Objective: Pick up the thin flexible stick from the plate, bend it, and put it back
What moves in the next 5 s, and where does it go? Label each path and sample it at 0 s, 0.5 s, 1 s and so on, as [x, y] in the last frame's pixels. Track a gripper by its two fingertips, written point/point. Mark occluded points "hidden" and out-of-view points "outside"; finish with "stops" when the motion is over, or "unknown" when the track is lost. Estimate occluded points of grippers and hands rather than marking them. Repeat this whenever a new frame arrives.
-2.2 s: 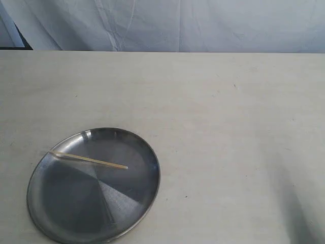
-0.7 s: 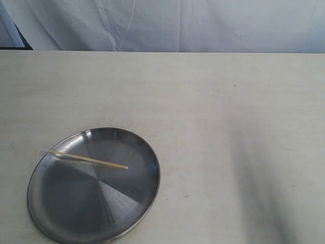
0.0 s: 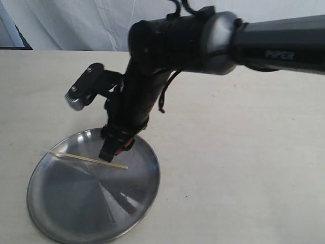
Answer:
thin yellow flexible stick: [86, 159] [86, 159] [85, 161] [83, 132] [89, 126] [119, 124] [160, 107] [165, 108] [170, 105] [173, 105] [175, 106]
robot's left gripper: outside outside outside outside outside outside [75, 107]/[75, 107] [135, 99]/[131, 87] [178, 98]/[191, 93] [194, 69]/[197, 68] [201, 80]/[201, 80]
robot's right gripper: [111, 153]/[122, 132] [97, 173]/[105, 152] [106, 170]/[107, 168] [104, 146]/[105, 144] [116, 148]/[117, 146] [134, 155]/[136, 153] [177, 162]/[179, 161] [165, 144]/[168, 143] [169, 149]/[171, 148] [175, 148]/[178, 147] [173, 149]/[176, 148]

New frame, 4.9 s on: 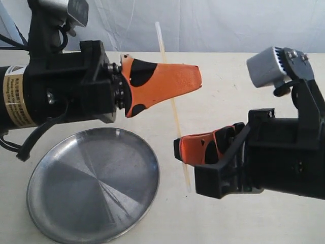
thin yellow flexible stick: [174, 107] [178, 104] [179, 101] [184, 88] [207, 81] [182, 102] [174, 102] [175, 97] [175, 88] [180, 107] [189, 107]
robot's left gripper: [201, 73]/[201, 73] [199, 87]/[200, 87] [201, 53]/[201, 53] [199, 55]/[208, 53] [192, 88]/[208, 90] [189, 49]/[191, 48] [197, 58]/[198, 58] [200, 57]/[201, 56] [199, 40]/[200, 39] [198, 70]/[198, 70] [195, 79]/[195, 79]
robot's right gripper: [175, 149]/[177, 148] [182, 141]/[185, 140] [185, 151]/[187, 150] [190, 133]/[192, 132] [224, 118]/[226, 116] [188, 153]/[190, 151] [172, 128]/[190, 120] [163, 142]/[165, 141] [156, 127]/[157, 127] [162, 151]/[163, 150] [183, 145]/[184, 145]

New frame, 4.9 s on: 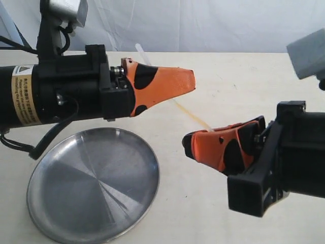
thin yellow flexible stick: [190, 113] [181, 80] [178, 82] [174, 76] [177, 75] [179, 73] [180, 73] [175, 70] [178, 78] [178, 78] [182, 78]
robot's left gripper: [193, 79]/[194, 79] [199, 58]/[203, 58] [196, 69]/[197, 69] [198, 60]/[199, 60] [198, 65]/[200, 65] [198, 71]/[199, 72] [201, 54]/[202, 54] [196, 45]/[197, 44] [194, 64]/[196, 64] [193, 71]/[195, 72] [197, 61]/[198, 61]
robot's right gripper: [183, 145]/[184, 144] [173, 108]/[174, 108] [165, 110]/[166, 110] [153, 106]/[154, 106] [150, 92]/[151, 92] [140, 112]/[158, 109] [145, 123]/[149, 122] [135, 101]/[137, 101] [150, 121]/[152, 121] [156, 118]/[157, 118] [154, 121]/[156, 121]

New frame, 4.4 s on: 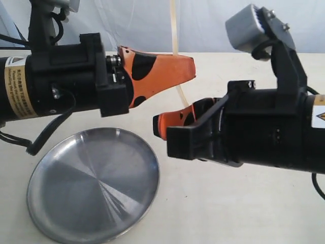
thin yellow flexible stick: [177, 78] [181, 78] [185, 78] [189, 79] [193, 78] [190, 73] [183, 71] [177, 75] [141, 63] [80, 41] [60, 57]
robot's left gripper: [193, 71]/[195, 72] [196, 62]/[198, 62] [195, 59]/[202, 60] [189, 23]/[191, 23] [196, 32]/[198, 33] [192, 6]/[194, 6] [191, 9]/[192, 8] [188, 39]/[189, 38] [135, 15]/[137, 16] outside [37, 19]/[39, 19]
robot's right gripper: [153, 122]/[154, 122] [155, 120]/[157, 119] [154, 128]/[155, 128] [164, 135]/[165, 134] [167, 142]/[168, 141] [171, 144]/[172, 143] [152, 120]/[153, 119] [166, 148]/[167, 147] [159, 124]/[160, 124] [150, 130]/[150, 130] [164, 155]/[164, 155]

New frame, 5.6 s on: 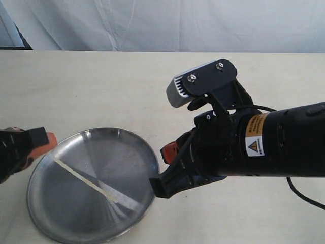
thin yellow flexible stick: [76, 174] [90, 179] [96, 179] [90, 171] [102, 169] [107, 168] stops
robot's left gripper: [54, 145]/[56, 144] [75, 149]/[91, 145] [77, 144]/[99, 146] [62, 131]/[92, 137] [50, 75]/[50, 75] outside outside outside outside stops
robot's right gripper: [164, 155]/[164, 155] [163, 156]/[164, 156] [164, 156]/[164, 156] [163, 157]/[163, 157] [158, 139]/[159, 139] [154, 111]/[154, 111] [154, 111]/[154, 111] [154, 111]/[154, 111] [153, 111]/[154, 110] [154, 109]/[154, 109] [253, 95]/[253, 95]

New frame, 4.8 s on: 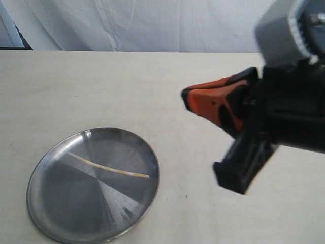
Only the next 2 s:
robot's right gripper: [185, 97]/[185, 97] [296, 155]/[296, 154] outside stops

